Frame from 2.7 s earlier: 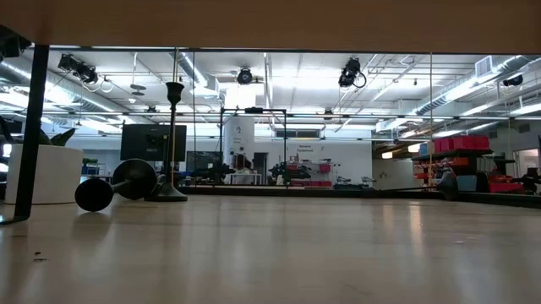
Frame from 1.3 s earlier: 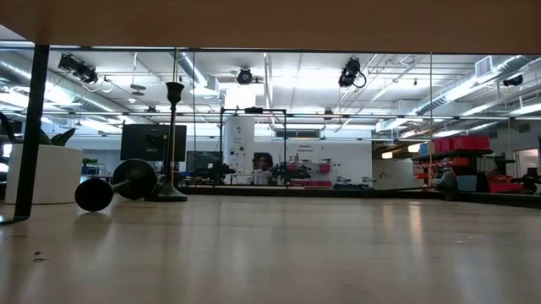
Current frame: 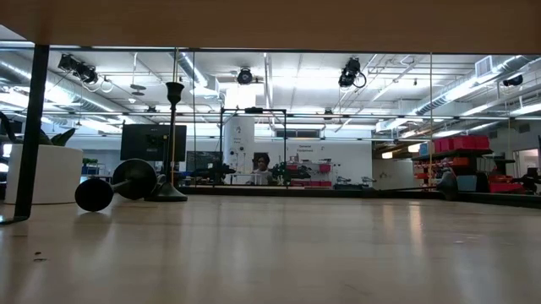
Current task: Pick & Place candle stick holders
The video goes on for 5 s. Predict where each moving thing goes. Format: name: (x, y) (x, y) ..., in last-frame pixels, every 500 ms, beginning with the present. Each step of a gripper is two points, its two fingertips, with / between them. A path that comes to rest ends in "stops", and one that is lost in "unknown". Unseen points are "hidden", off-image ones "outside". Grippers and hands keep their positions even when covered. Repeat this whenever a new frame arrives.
black robot gripper: outside outside outside outside outside outside outside (113, 60)/(98, 64) (123, 80)/(106, 84) (134, 106)/(115, 108) (146, 131)/(125, 133)

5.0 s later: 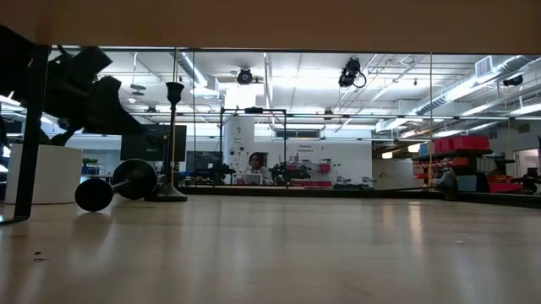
black candlestick holder: (170, 152) (170, 152) (170, 153) (171, 147) (177, 117) (183, 88) (167, 45) hidden hidden hidden hidden
black candlestick holder: (117, 185) (116, 185) (116, 185) (118, 185) (130, 185) (141, 186) (163, 186) (170, 187) (158, 186) (145, 186) (136, 186)
black robot gripper: (146, 131)/(125, 133) (159, 132)/(143, 134) (172, 133)/(160, 135) (183, 127)/(176, 130) (190, 97)/(184, 99) (198, 67)/(192, 68) outside outside outside outside outside

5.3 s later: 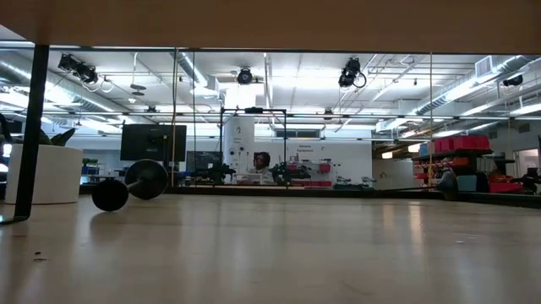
black candlestick holder: (131, 186) (152, 186) (158, 186) (164, 187) (147, 186) (130, 186) (138, 186) (153, 186) (167, 187) (164, 186) (156, 184)
black robot gripper: outside outside outside outside outside outside outside (159, 147)/(183, 142) (162, 172)/(189, 168) (157, 189)/(182, 184) (158, 198)/(168, 196)

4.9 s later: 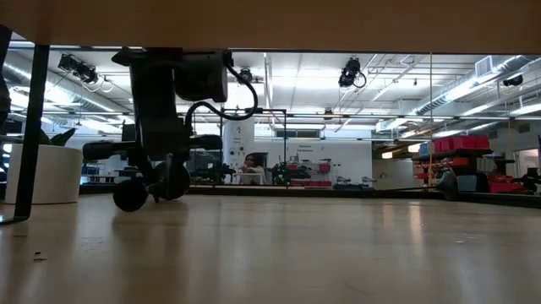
black candlestick holder: (152, 186) (169, 175) (193, 105) hidden hidden hidden hidden hidden hidden hidden hidden
black robot gripper: (157, 201)/(167, 198) (161, 187)/(168, 186) (191, 122)/(198, 122) outside outside outside outside outside outside outside outside

